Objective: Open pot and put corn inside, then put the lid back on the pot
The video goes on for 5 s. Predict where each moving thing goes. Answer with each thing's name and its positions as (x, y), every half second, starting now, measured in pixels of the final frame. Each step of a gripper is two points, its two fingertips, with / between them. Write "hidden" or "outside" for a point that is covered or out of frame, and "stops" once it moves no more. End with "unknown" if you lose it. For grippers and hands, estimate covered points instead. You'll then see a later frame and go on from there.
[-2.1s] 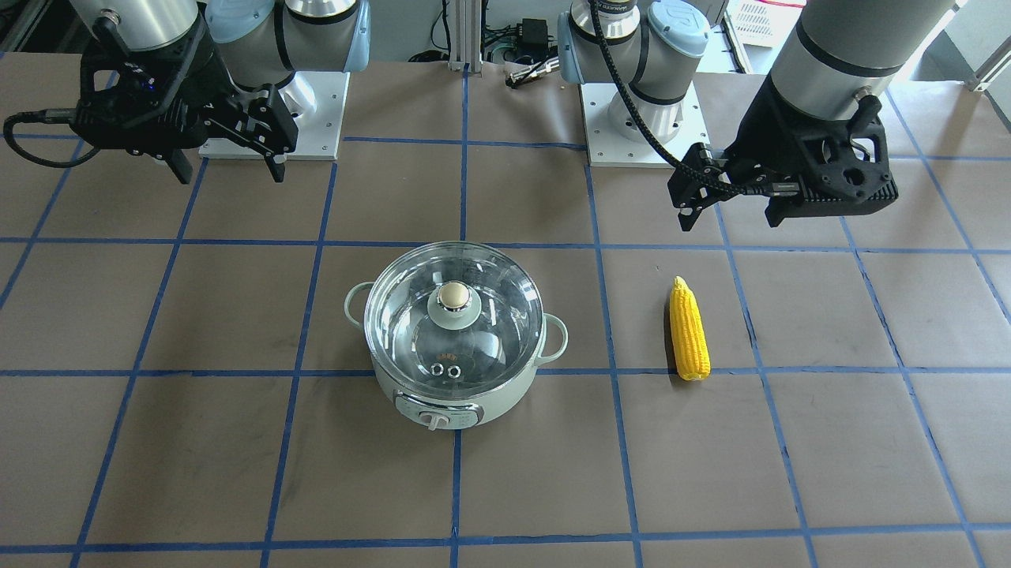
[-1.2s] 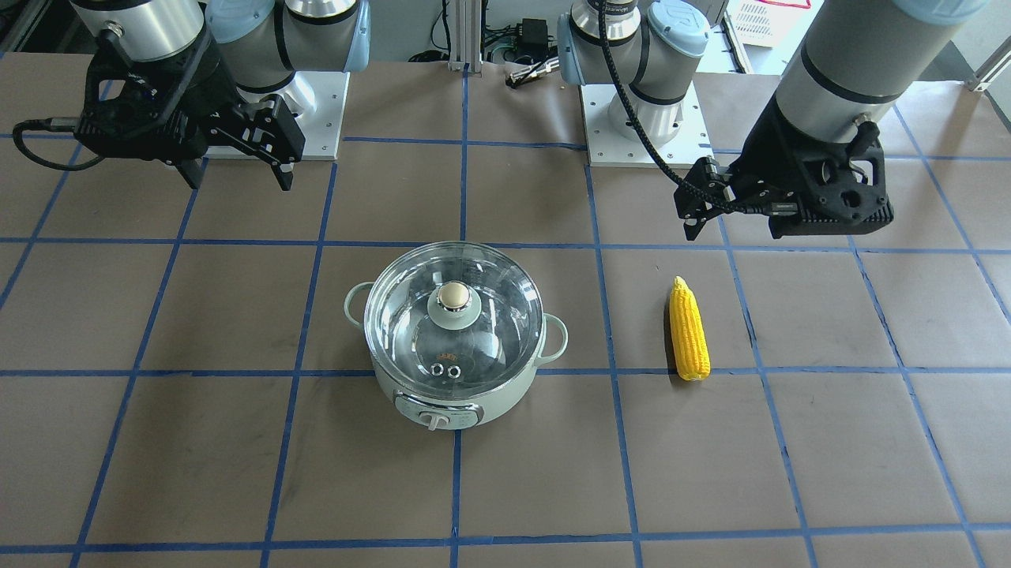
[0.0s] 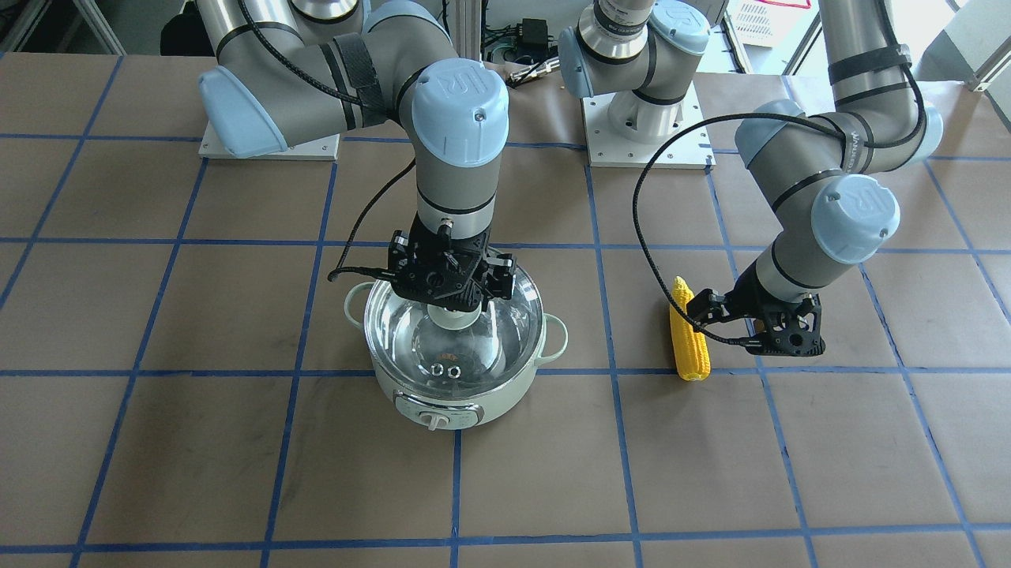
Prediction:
glass pot lid: (453, 316) (458, 316) (462, 316) (385, 280) (290, 236) (252, 213) (250, 204) (247, 195) stops
yellow corn cob: (689, 330) (689, 330) (689, 330) (686, 326) (684, 322) (646, 313) (588, 301) (530, 289) (489, 312) (459, 330) (454, 333)
robot's left gripper: (753, 327)/(697, 326) (744, 343)/(691, 343) (729, 349)/(679, 347) (719, 350)/(673, 348) (703, 349)/(680, 350) (693, 340)/(674, 341) (654, 324)/(632, 325) (531, 312)/(508, 313) (483, 330)/(460, 331) (472, 331)/(449, 332) (474, 332)/(452, 332)
robot's right gripper: (481, 309)/(416, 294) (479, 311)/(426, 299) (480, 306)/(446, 299) (431, 268)/(393, 262) (290, 212)/(246, 209) (267, 196)/(222, 195) (263, 177)/(218, 177) (265, 172)/(219, 172) stops

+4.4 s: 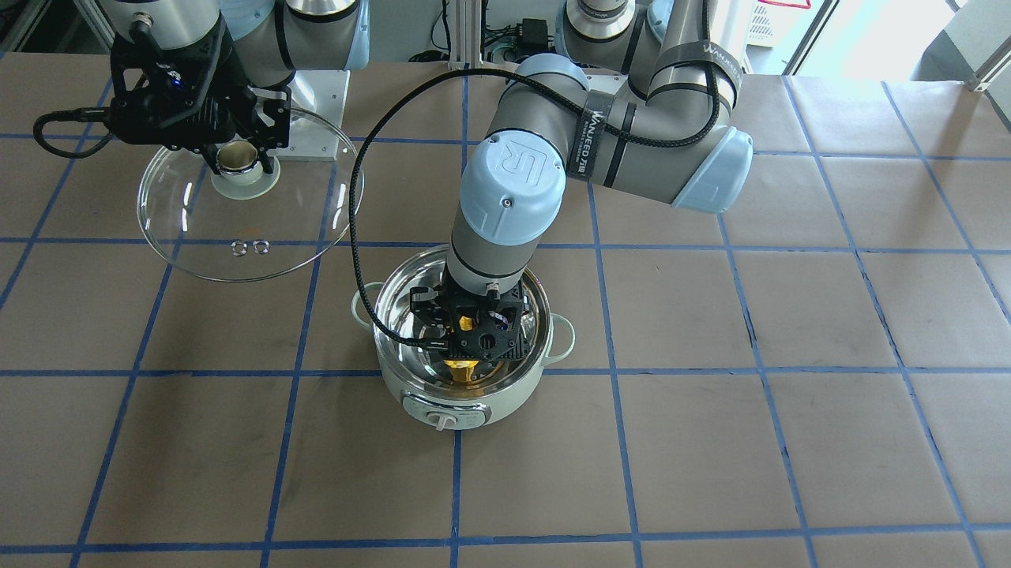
glass pot lid: (250, 194) (250, 195) (250, 196) (251, 198) (264, 205) (302, 224) (382, 262) (447, 294) (453, 303) stops
robot's left gripper: (473, 331)/(450, 331) (474, 332)/(452, 332) (481, 332)/(445, 333) (486, 340)/(432, 341) (495, 337)/(428, 336) (579, 338)/(507, 337) (713, 287)/(639, 291) (731, 229)/(655, 233) (734, 226)/(657, 230) (735, 229)/(658, 233) (735, 236)/(659, 241)
robot's right gripper: (267, 171)/(222, 171) (268, 171)/(223, 171) (268, 173)/(223, 174) (268, 175)/(223, 175) (266, 180)/(221, 179) (315, 194)/(272, 191) (421, 242)/(383, 238) (462, 275)/(426, 270) (472, 292)/(437, 286) stops

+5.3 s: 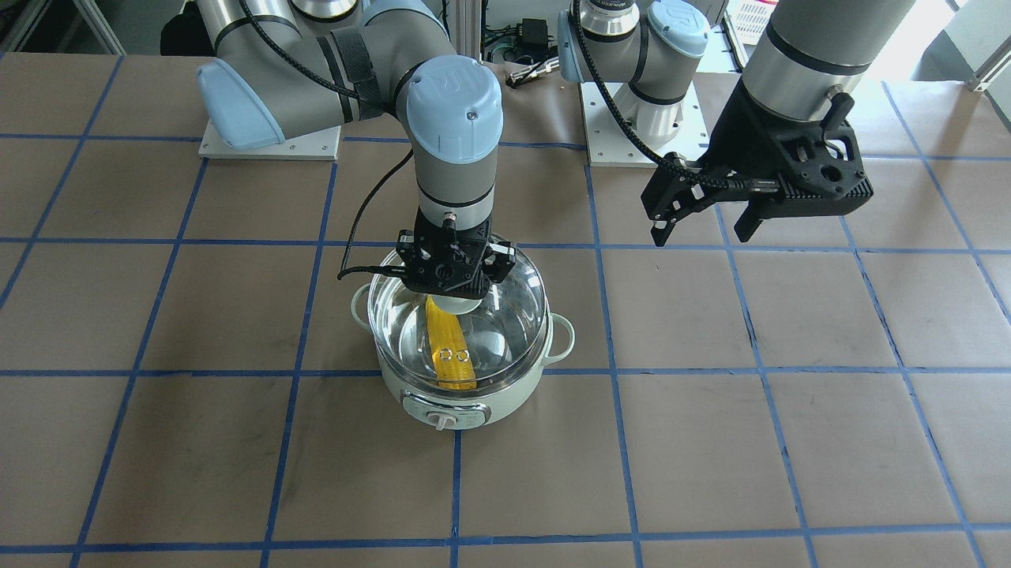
robot's right gripper: (474, 292)/(440, 287) (474, 294)/(440, 289) (475, 294)/(441, 289) (476, 295)/(442, 290) (478, 297)/(444, 292) (479, 298)/(445, 293) (478, 301)/(443, 296) (479, 307)/(445, 302) (481, 314)/(447, 309) (486, 306)/(436, 300) (431, 229)/(355, 222)

